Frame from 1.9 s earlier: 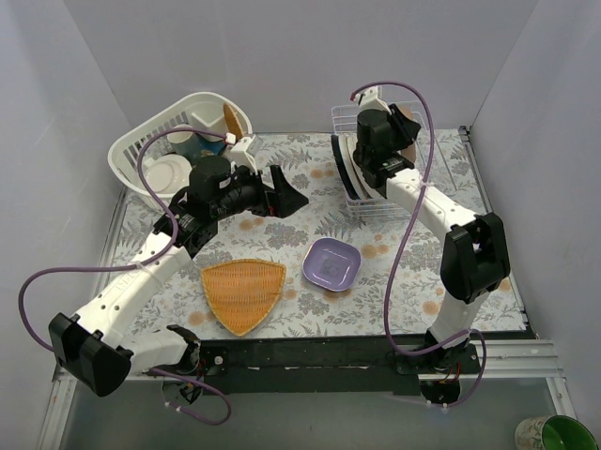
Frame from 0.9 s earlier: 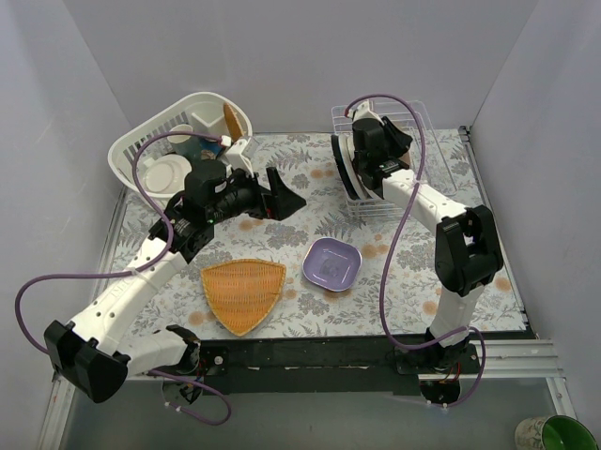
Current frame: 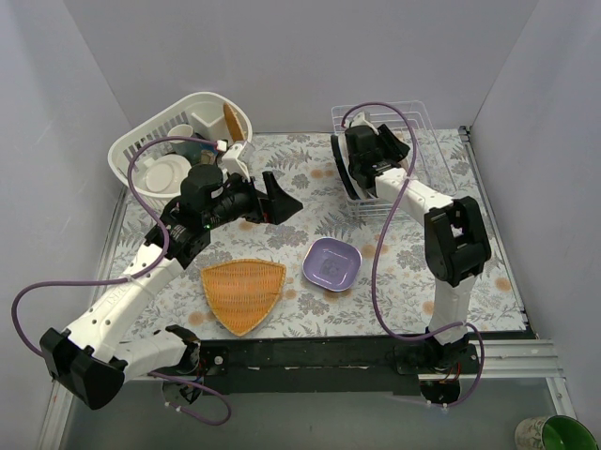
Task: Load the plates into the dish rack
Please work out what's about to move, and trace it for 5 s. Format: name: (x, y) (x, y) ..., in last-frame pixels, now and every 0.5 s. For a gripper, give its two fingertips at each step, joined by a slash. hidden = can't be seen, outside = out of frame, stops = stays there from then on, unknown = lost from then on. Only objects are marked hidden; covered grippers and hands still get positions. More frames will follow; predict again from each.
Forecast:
purple square plate: (332, 263) (332, 263) (332, 263) (332, 263) (332, 263) (332, 263) (332, 263) (332, 263) (334, 263) (334, 244) (315, 213)
robot's left gripper: (276, 201)/(302, 204) (276, 199)/(302, 203) (277, 200)/(302, 204) (278, 201)/(303, 204) (279, 212)/(304, 214) (293, 240)/(320, 243) (292, 254)/(316, 258) (302, 257)/(313, 259) (309, 258)/(310, 258) (313, 231)/(314, 231) (277, 181)/(279, 181)
robot's right gripper: (395, 155)/(407, 147) (390, 154)/(407, 145) (387, 152)/(405, 143) (385, 143)/(406, 135) (379, 138)/(404, 132) (394, 149)/(422, 144) (394, 161)/(421, 156) (392, 166)/(419, 160) (393, 167)/(420, 162) (393, 160)/(429, 155) (354, 162)/(383, 152)

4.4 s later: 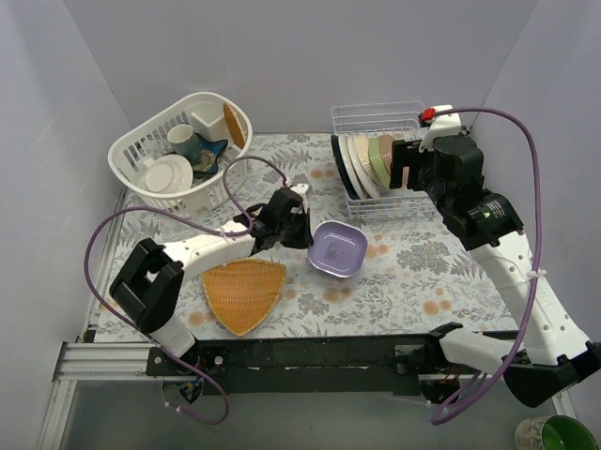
purple square plate: (337, 248) (318, 217) (304, 190) (313, 183) (320, 186) (325, 190) (332, 190) (360, 156) (397, 105) (416, 103) (427, 110)
robot's left gripper: (311, 242)/(313, 242) (283, 181)/(285, 181) (271, 189)/(273, 189) (279, 180)/(281, 180) (291, 185)/(292, 185) (293, 181)/(295, 182) (282, 176)/(308, 183) (271, 150)/(301, 157) (259, 149)/(290, 156) (257, 159)/(289, 164) (259, 171)/(290, 176)
robot's right gripper: (393, 163)/(427, 158) (360, 158)/(391, 149) (331, 176)/(351, 166) (329, 182)/(347, 173) (332, 186)/(340, 181) (336, 181)/(339, 179) (337, 181)/(339, 179) (351, 166)/(356, 164) (417, 99)/(425, 99) (450, 81)/(457, 80) (443, 98)/(449, 97)

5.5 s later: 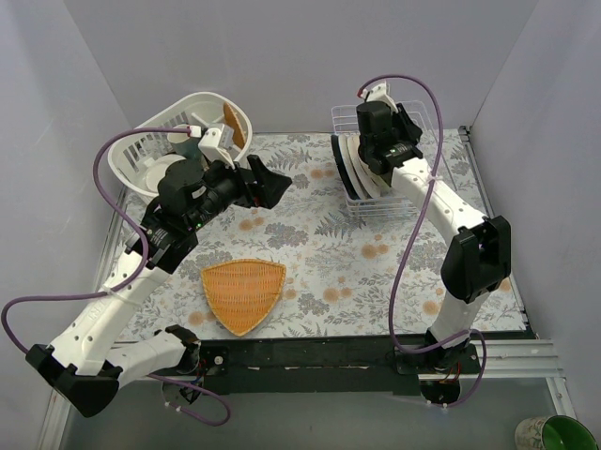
robot's left gripper: (259, 173)/(290, 178) (260, 174)/(290, 179) (257, 177)/(288, 181) (256, 177)/(287, 181) (254, 176)/(285, 180) (254, 176)/(285, 180) (254, 177)/(285, 181) (258, 177)/(288, 182) (260, 182)/(290, 187) (254, 185)/(283, 193) (254, 187)/(283, 195)
robot's right gripper: (414, 133)/(420, 130) (420, 143)/(425, 141) (416, 149)/(421, 147) (417, 155)/(421, 152) (404, 150)/(418, 143) (405, 149)/(419, 143) (411, 141)/(427, 136) (406, 144)/(423, 142) (402, 165)/(415, 168) (392, 171)/(404, 179) (389, 169)/(401, 177)

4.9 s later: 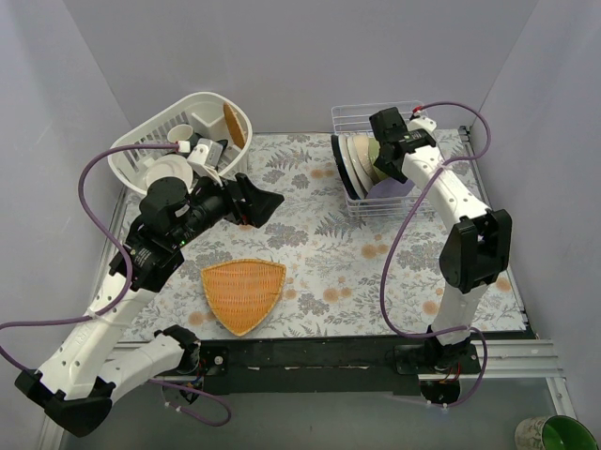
purple square plate: (392, 188) (391, 189) (390, 189) (390, 189) (390, 189) hidden hidden hidden hidden (412, 185) hidden
robot's right gripper: (389, 169)/(401, 176) (390, 170)/(402, 177) (394, 177)/(402, 181) (400, 175)/(400, 175) (397, 174)/(404, 178) (385, 177)/(397, 181) (369, 184)/(380, 187) (364, 190)/(374, 193) (367, 189)/(378, 192) (386, 190)/(398, 193) (403, 190)/(415, 194)

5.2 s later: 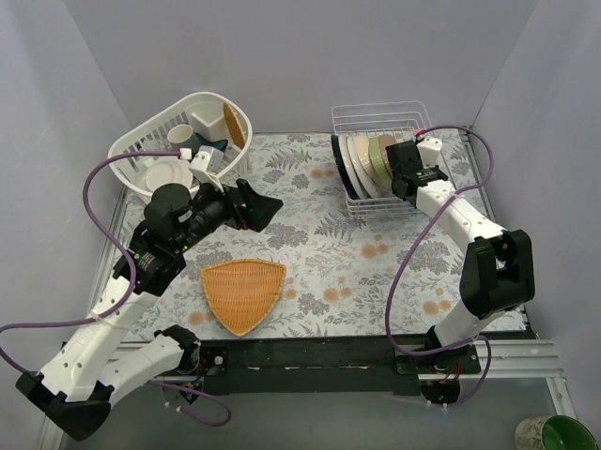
robot's right gripper: (409, 190)/(421, 194) (419, 190)/(430, 195) (431, 188)/(442, 195) (426, 174)/(437, 182) (425, 175)/(436, 184) (423, 180)/(430, 186) (430, 179)/(430, 179) (427, 180)/(433, 184) (425, 181)/(432, 189) stops

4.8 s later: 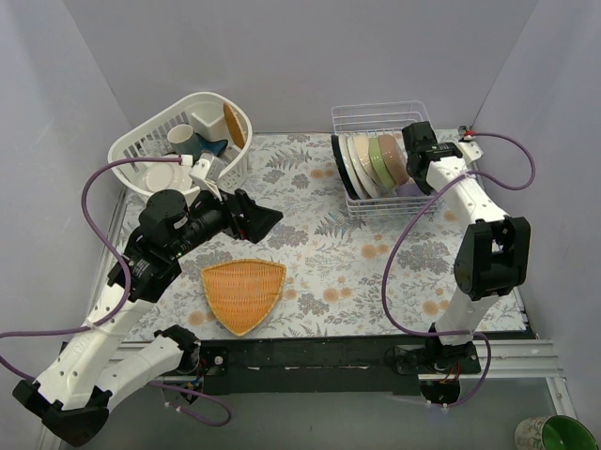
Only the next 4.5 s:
brown square plate: (393, 159) (393, 159) (393, 159) (393, 159) (393, 159) (393, 159) (393, 158) (390, 154) (372, 132) (382, 135)
robot's right gripper: (430, 184)/(433, 189) (429, 183)/(434, 191) (429, 185)/(434, 191) (431, 186)/(435, 192) (432, 186)/(436, 192) (437, 184)/(441, 189) (443, 183)/(445, 186) (449, 187)/(450, 187) stops

